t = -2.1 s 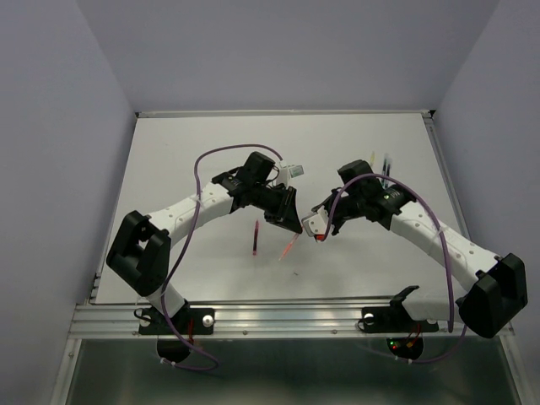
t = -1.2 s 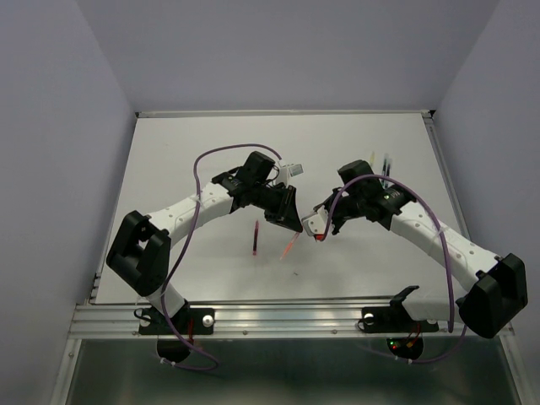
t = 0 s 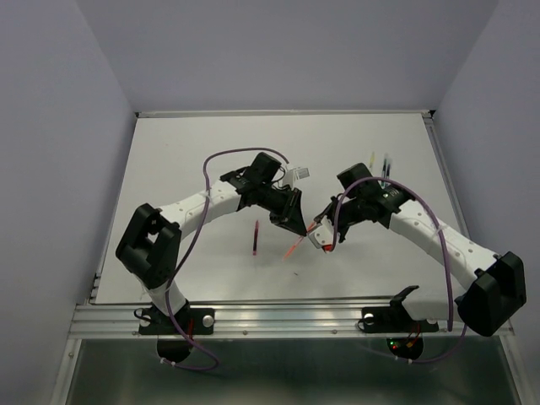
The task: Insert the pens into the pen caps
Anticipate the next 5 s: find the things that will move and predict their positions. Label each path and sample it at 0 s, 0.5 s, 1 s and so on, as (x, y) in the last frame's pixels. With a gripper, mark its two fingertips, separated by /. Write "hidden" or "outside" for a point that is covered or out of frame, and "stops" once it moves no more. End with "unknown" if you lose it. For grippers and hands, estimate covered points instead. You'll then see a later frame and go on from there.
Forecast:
orange highlighter pen: (300, 240) (300, 233) (300, 223) (300, 220) (302, 219) (312, 201) (318, 180) (323, 156) (330, 166) (333, 159) (336, 158)
robot's left gripper: (305, 233)/(306, 233) (306, 224)/(308, 224) (301, 215)/(303, 215) (303, 215)/(305, 215) (305, 213)/(307, 214) (313, 198)/(315, 199) (314, 180)/(316, 180) (323, 150)/(325, 150) (331, 162)/(333, 162) (334, 152)/(335, 152) (335, 152)/(337, 151)
robot's right gripper: (314, 223)/(313, 222) (313, 219)/(312, 217) (307, 211)/(306, 210) (309, 211)/(308, 210) (310, 209)/(309, 208) (295, 219)/(295, 219) (305, 230)/(293, 201) (356, 168)/(369, 139) (356, 139)/(378, 141) (338, 153)/(352, 154) (331, 162)/(342, 162)

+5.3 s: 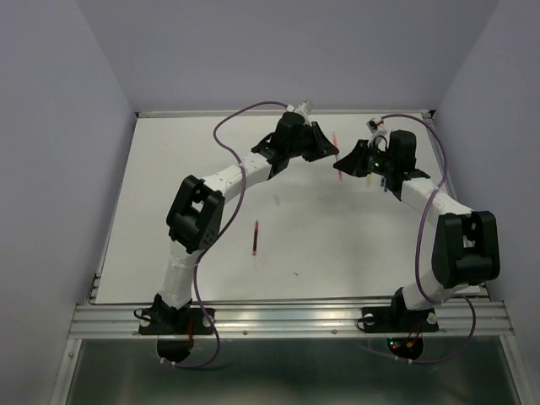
orange highlighter pen: (337, 157) (363, 156) (381, 163) (381, 169) (375, 169) stops
dark red pen: (256, 238) (256, 238) (256, 238) (256, 238) (256, 238) (256, 238) (256, 238) (253, 238) (244, 225) (224, 203) (219, 199)
robot's left gripper: (336, 151)/(338, 151) (310, 156)/(331, 152) (245, 188)/(270, 181) (235, 201)/(260, 195) (234, 206)/(259, 200) (233, 221)/(258, 216) (240, 232)/(263, 230) (248, 236)/(257, 235) (248, 232)/(248, 232) (219, 194)/(219, 194) (219, 197)/(219, 197)
robot's right gripper: (333, 165)/(334, 165) (354, 159)/(355, 159) (381, 167)/(383, 167) (380, 171)/(383, 171) (378, 171)/(383, 173) (383, 163)/(391, 166) (382, 153)/(408, 162) (382, 153)/(407, 163) (344, 155)/(369, 155) (274, 198)/(296, 187) (270, 204)/(285, 196)

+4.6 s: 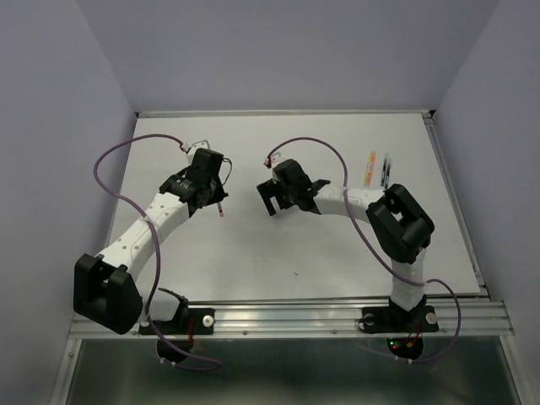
dark red pen: (218, 198) (219, 199) (221, 200) (228, 199) (251, 201) (274, 200) (284, 192) (286, 186) stops
clear pen cap: (276, 200) hidden hidden hidden (292, 161) (288, 155) stops
robot's left gripper: (218, 195)/(218, 195) (219, 196)/(219, 196) (221, 196)/(221, 196) (229, 197)/(229, 197) (246, 194)/(246, 194) (280, 199)/(280, 199) (285, 189)/(285, 189) (287, 185)/(287, 185) stops
robot's right gripper: (269, 204)/(290, 192) (272, 203)/(282, 197) (275, 202)/(277, 201) (290, 198)/(292, 197) (299, 166)/(301, 165) (286, 155)/(287, 155) stops

